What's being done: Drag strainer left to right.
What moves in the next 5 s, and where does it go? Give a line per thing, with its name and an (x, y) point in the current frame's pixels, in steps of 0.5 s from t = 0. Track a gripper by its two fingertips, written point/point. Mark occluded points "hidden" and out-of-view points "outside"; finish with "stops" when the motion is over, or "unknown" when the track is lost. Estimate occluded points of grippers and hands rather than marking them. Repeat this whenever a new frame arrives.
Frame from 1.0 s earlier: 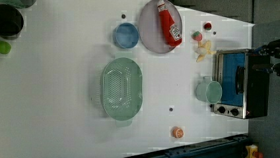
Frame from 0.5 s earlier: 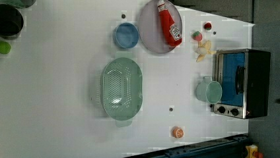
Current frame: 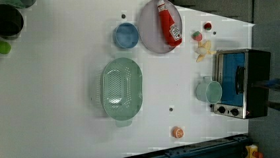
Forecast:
green oval strainer: (122, 89) (122, 89) (122, 89) (122, 89) (123, 88) (125, 86) (129, 87) (138, 90) (150, 87) (163, 86) (179, 88)
black robot gripper: (252, 85)/(266, 104) (157, 91)/(175, 109) (123, 83)/(134, 105) (117, 81)/(123, 102) (118, 80)/(123, 101) (127, 74)/(130, 94) (133, 75)/(136, 94) (141, 77)/(144, 97) (154, 74)/(156, 93) (165, 75)/(166, 93) (179, 77)/(180, 95)

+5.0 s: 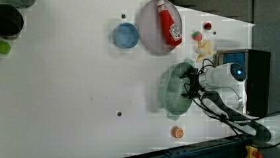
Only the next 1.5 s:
green oval strainer: (180, 89) (184, 89) (188, 89) (190, 89)
black robot gripper: (180, 77)/(181, 95) (183, 77)/(186, 94) (185, 77)/(190, 94) (187, 77)/(192, 93)

